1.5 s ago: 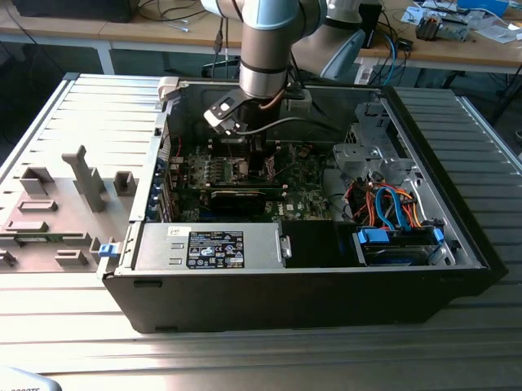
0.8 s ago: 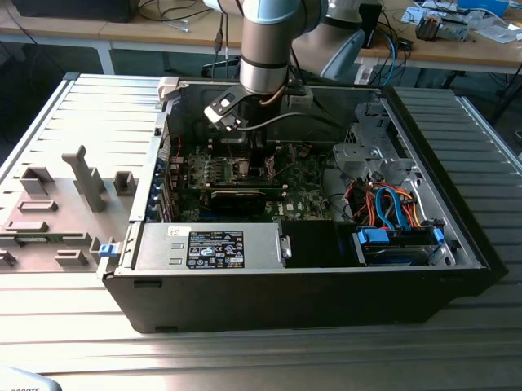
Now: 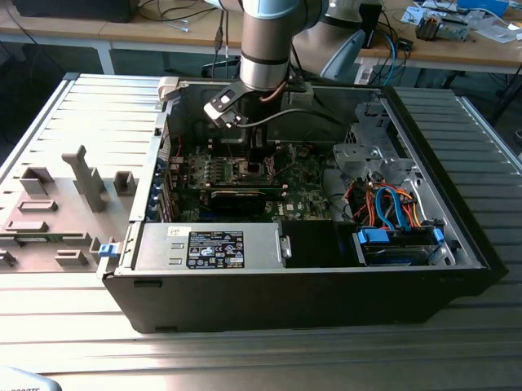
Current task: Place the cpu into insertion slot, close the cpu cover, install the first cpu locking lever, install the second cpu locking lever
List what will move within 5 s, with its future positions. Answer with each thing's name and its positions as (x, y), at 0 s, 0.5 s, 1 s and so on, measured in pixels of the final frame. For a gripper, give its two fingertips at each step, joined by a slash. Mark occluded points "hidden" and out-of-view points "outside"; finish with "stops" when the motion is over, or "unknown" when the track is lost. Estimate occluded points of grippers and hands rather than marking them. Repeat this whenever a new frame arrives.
gripper: (254, 172)/(253, 163) (253, 171)/(253, 171) (253, 173)/(253, 173) (254, 171)/(254, 171) (254, 164)/(254, 164) (254, 161)/(254, 161) (254, 159)/(254, 159) (254, 157)/(254, 157) stops

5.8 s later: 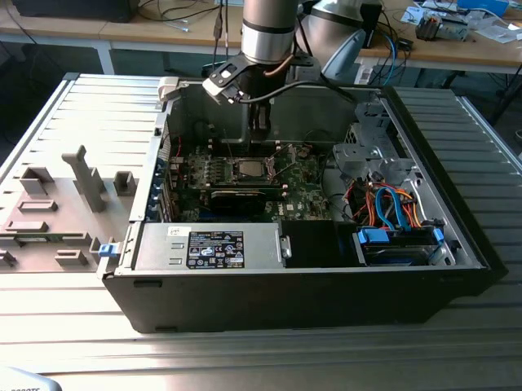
gripper: (255, 152)/(255, 151) (255, 150)/(255, 150) (255, 149)/(255, 148) (255, 146)/(255, 145) (255, 143)/(255, 143) (255, 143)/(255, 143) (255, 143)/(255, 143) (255, 141)/(255, 140) (259, 140)/(259, 140) (263, 141)/(263, 140) (267, 141)/(267, 140)

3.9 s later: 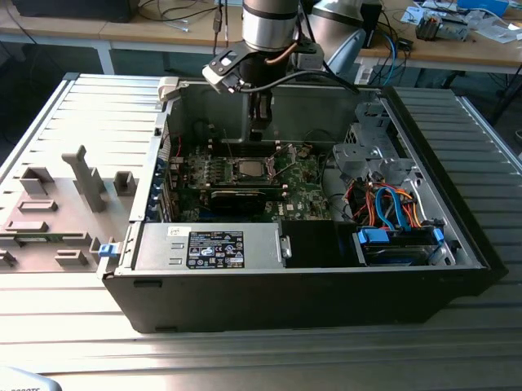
gripper: (256, 140)/(256, 140) (263, 141)/(263, 140) (266, 141)/(266, 140) (269, 141)/(269, 141) (272, 141)/(272, 141) (273, 142)/(273, 141) (274, 142)/(274, 141) (278, 142)/(278, 142) stops

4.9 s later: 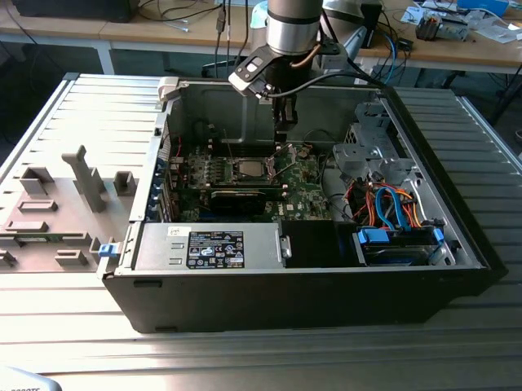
gripper: (279, 141)/(279, 141) (280, 141)/(280, 141) (283, 141)/(283, 141) (287, 141)/(287, 141) (290, 142)/(290, 141) (294, 142)/(294, 142) (298, 142)/(298, 142) (300, 142)/(300, 142) (303, 143)/(303, 143) (305, 143)/(305, 143) (307, 143)/(307, 143)

